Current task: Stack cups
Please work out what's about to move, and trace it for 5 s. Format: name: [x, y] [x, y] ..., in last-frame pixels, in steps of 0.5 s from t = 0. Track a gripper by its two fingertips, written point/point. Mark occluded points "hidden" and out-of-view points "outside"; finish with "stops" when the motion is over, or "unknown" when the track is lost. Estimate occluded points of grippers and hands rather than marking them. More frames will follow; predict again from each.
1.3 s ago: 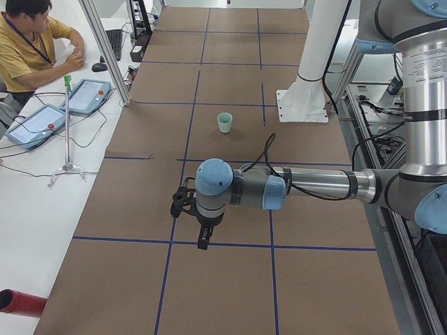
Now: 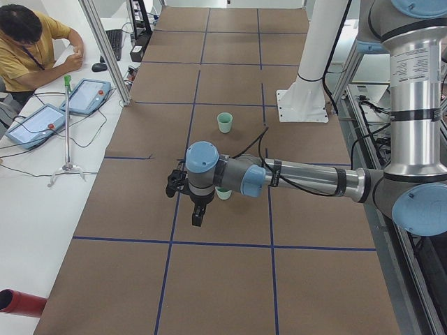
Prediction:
light green cup: [223, 190] [223, 190] [223, 190] [224, 189] [224, 185] [225, 181] [219, 157] [217, 125] [218, 110] [222, 108] [223, 112]
black robot gripper: [196, 225]/[198, 220] [204, 218]/[206, 213] [212, 211]/[214, 205] [219, 204]/[220, 198] [222, 198]/[223, 192] [225, 192]/[226, 186] [219, 163]/[219, 157] [219, 129]/[217, 124] [221, 114]/[219, 109] [224, 112]/[222, 107] [223, 119]/[221, 114]

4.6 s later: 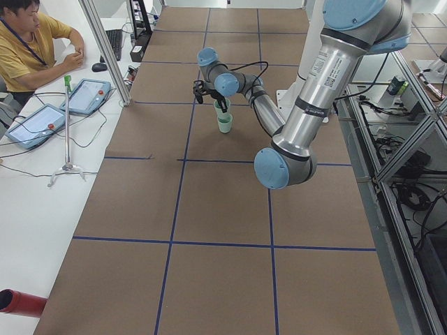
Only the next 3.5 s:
light green cup: [222, 108] [223, 112] [224, 116] [224, 120] stops
black robot gripper: [225, 112]/[223, 107] [223, 120]/[221, 115] [221, 128]/[218, 124] [217, 143]/[216, 139] [207, 198]/[210, 195] [203, 233]/[208, 231] [206, 244]/[210, 241] [208, 254]/[213, 251]

